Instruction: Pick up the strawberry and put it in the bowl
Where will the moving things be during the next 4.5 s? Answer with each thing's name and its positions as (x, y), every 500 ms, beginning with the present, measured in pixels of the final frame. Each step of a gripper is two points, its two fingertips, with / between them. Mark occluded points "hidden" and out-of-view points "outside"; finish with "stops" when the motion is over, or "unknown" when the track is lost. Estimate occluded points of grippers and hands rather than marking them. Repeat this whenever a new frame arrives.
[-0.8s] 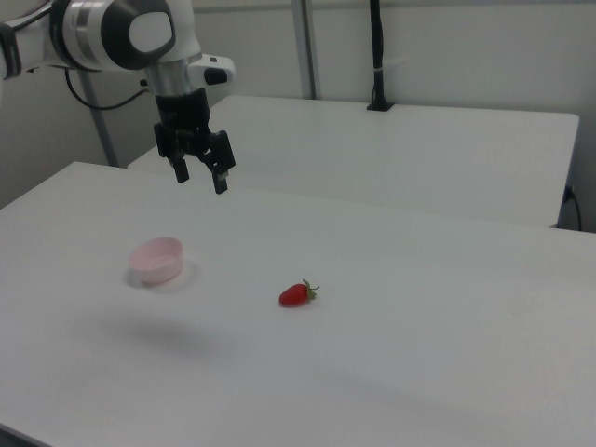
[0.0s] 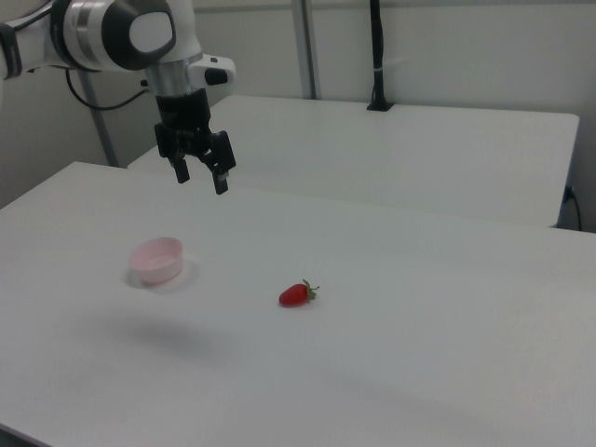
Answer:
red strawberry: (297, 294) (297, 294) (297, 294) (297, 294) (296, 293) (272, 283) (208, 257) (156, 238) (156, 247) (156, 256)
gripper: (222, 192)/(187, 182) (249, 206)/(216, 193) (299, 255)/(268, 239) (311, 291)/(291, 271) (307, 303)/(292, 284) (299, 287)/(291, 278) (208, 244)/(199, 238) (164, 241)/(153, 233) (166, 232)/(145, 221) (188, 195)/(158, 189)

